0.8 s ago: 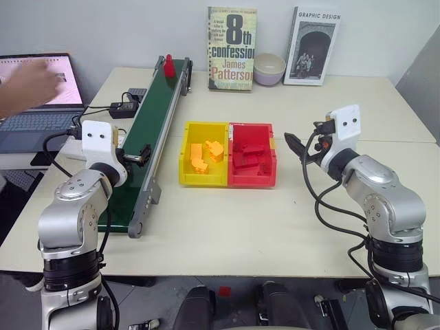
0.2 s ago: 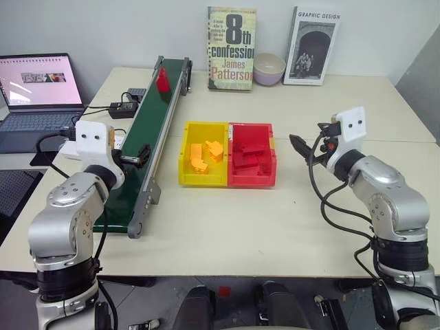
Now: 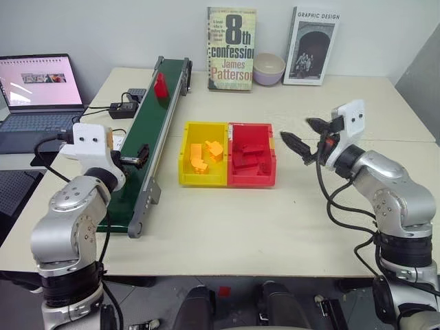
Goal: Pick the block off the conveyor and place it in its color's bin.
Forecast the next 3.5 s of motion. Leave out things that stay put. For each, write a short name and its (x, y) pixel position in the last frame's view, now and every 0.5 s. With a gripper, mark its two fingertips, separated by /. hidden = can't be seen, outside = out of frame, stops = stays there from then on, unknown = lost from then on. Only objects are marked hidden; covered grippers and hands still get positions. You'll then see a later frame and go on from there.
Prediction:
red block: (161, 87) (155, 102) (148, 119) (138, 140) (130, 154) (166, 122) (205, 130) (240, 151)
left gripper: (146, 144)/(109, 143) (152, 142)/(115, 140) (155, 145)/(119, 143) (153, 146)/(120, 144) (143, 153)/(121, 153) (184, 124)/(165, 121) (223, 130)/(208, 119) (260, 147)/(249, 126)
right gripper: (280, 132)/(306, 119) (239, 164)/(249, 133) (236, 170)/(247, 136) (236, 166)/(249, 133) (241, 166)/(252, 134) (257, 161)/(276, 132) (268, 164)/(290, 138) (276, 168)/(302, 147)

